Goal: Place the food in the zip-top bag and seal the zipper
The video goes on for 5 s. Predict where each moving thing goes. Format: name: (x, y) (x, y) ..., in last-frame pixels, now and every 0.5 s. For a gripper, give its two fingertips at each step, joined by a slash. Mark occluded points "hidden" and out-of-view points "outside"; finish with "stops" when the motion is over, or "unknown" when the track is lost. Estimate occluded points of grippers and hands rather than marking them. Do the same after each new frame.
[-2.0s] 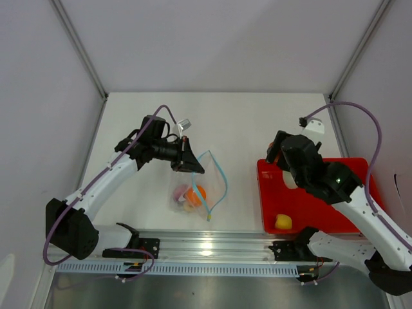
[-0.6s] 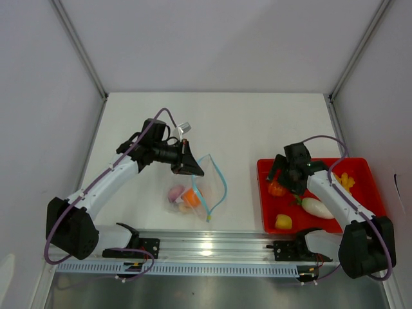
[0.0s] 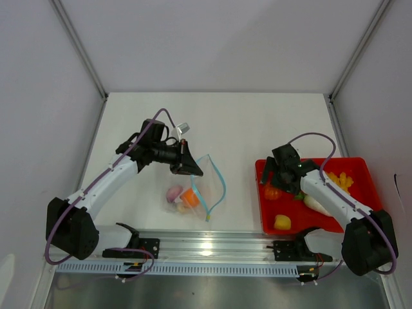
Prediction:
clear zip-top bag with blue zipper: (195, 190) (195, 190) (195, 190) (195, 190) (195, 190) (195, 189) (195, 189) (198, 187) (216, 181) (237, 183) (222, 179)
red-orange ribbed tomato: (273, 191) (274, 192) (275, 185) (233, 182) (207, 186) (207, 188) (207, 189) (206, 188) (215, 184) (223, 186) (205, 180)
orange fruit: (190, 198) (190, 198) (190, 198) (190, 198) (189, 198) (190, 197) (191, 197) (193, 197) (218, 193) (245, 192) (224, 188)
purple onion: (174, 194) (174, 194) (174, 194) (174, 194) (174, 194) (173, 194) (174, 194) (179, 194) (220, 189) (265, 185) (244, 182)
pale garlic bulb: (182, 207) (182, 207) (182, 207) (182, 207) (182, 207) (182, 207) (183, 207) (183, 207) hidden (261, 195) (239, 193)
robot's left gripper: (203, 173)/(203, 173) (202, 173)/(202, 173) (202, 173)/(202, 173) (202, 173)/(202, 173) (202, 173)/(202, 173) (201, 173)/(201, 173) (201, 173)/(201, 173) (200, 173)/(200, 173) (193, 175)/(193, 175) (193, 180)/(193, 180) (184, 182)/(190, 180)
robot's right gripper: (264, 184)/(285, 190) (263, 188)/(283, 195) (267, 180)/(286, 188) (223, 168)/(242, 167) (200, 190)/(219, 183) (205, 176)/(228, 168) (222, 189)/(235, 186) (221, 192)/(221, 192) (214, 162)/(214, 162) (221, 180)/(221, 180) (219, 162)/(219, 162)

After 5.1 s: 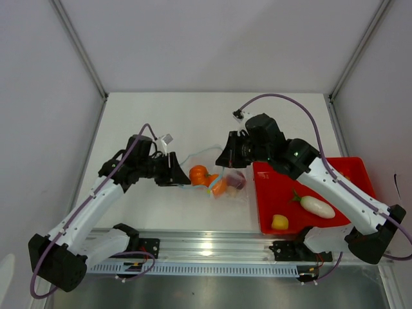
clear zip-top bag with blue zipper: (216, 175) (204, 173) (207, 176) stops
orange fruit: (216, 185) (204, 192) (212, 191) (216, 191) (214, 196) (209, 198) (209, 198) (209, 198) (209, 200) stops
purple onion: (236, 180) (209, 190) hidden hidden (210, 188) (206, 187) (205, 186) (205, 187) (206, 188) stops
robot's left gripper: (184, 183)/(190, 182) (192, 178)/(192, 178) (195, 181)/(195, 181) (193, 180)/(193, 180) (191, 178)/(191, 178) (194, 176)/(194, 176) (194, 172)/(194, 172) (194, 173)/(194, 173) (195, 174)/(195, 174) stops
robot's right gripper: (216, 162)/(216, 162) (215, 164)/(215, 164) (221, 169)/(221, 169) (223, 169)/(223, 169) (223, 169)/(223, 169) (216, 165)/(237, 163) (268, 129)/(292, 139) (317, 158)/(325, 180) (330, 184)/(329, 207) (329, 198)/(326, 220) (325, 204)/(324, 217)

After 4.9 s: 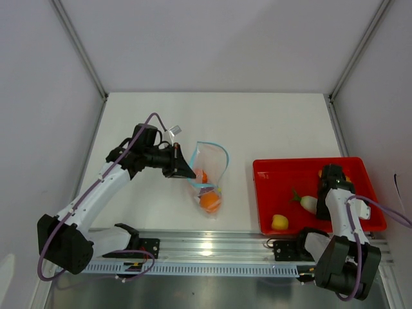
white radish with green leaves: (315, 207) (302, 194) (262, 158) (229, 150) (210, 157) (207, 169) (205, 177) (203, 183) (208, 181) stops
robot's right gripper: (326, 203)/(324, 217) (319, 191)/(320, 204) (262, 145)/(274, 151) (220, 133)/(234, 132) (203, 141)/(216, 138) (200, 161)/(213, 156) (195, 165)/(208, 160) (193, 171)/(205, 167) (192, 172)/(209, 165) (194, 165)/(214, 157) (268, 140)/(289, 145)

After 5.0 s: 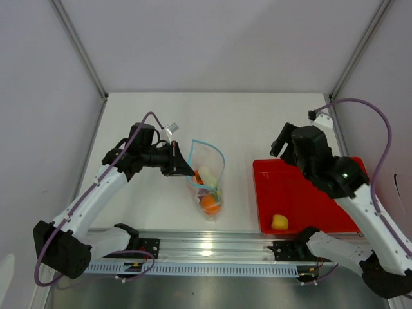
yellow lemon: (279, 223) (279, 223) (279, 223) (273, 223) (272, 223) (271, 212) (261, 168) (225, 151) (208, 158) (205, 174) (207, 189)
robot's right gripper: (273, 144)/(293, 151) (282, 181)/(301, 197) (277, 201)/(292, 218) (266, 214)/(283, 228) (267, 218)/(279, 229) (269, 204)/(282, 214) (257, 161)/(271, 166) (210, 148)/(223, 146) (198, 157)/(212, 155) (194, 161)/(215, 157) (203, 150)/(225, 146)

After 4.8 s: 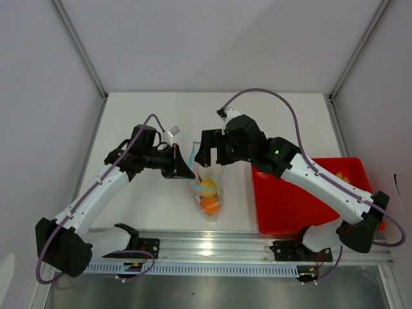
yellow lemon: (207, 189) (205, 189) (202, 190) (199, 191) stops
robot's right gripper: (196, 159)/(218, 155) (223, 137)/(245, 137) (210, 160)/(229, 159) (289, 129)/(307, 143) (306, 159)/(315, 179) (312, 172)/(315, 192) (317, 177)/(319, 197) (320, 177)/(322, 197) (323, 175)/(324, 192) (321, 182)/(322, 186) (321, 185)/(321, 186)

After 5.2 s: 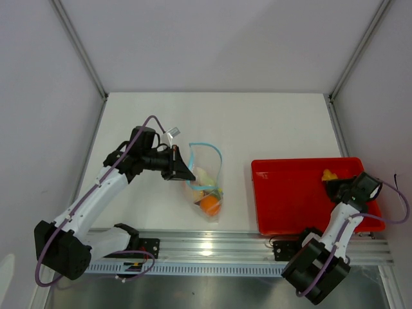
yellow ginger root: (334, 180) (335, 179) (336, 179) (336, 178) (333, 177) (328, 177) (319, 169) (282, 136) (221, 149) (207, 164) (205, 174)
robot's right gripper: (325, 182)/(325, 182) (320, 183)/(322, 199) (329, 182)/(332, 196) (332, 178)/(333, 185) (331, 180)/(332, 184) (331, 179)/(331, 179) (324, 176)/(324, 176) (278, 133)/(278, 133) (214, 152)/(214, 152) (211, 165)/(211, 165) (204, 173)/(215, 166)

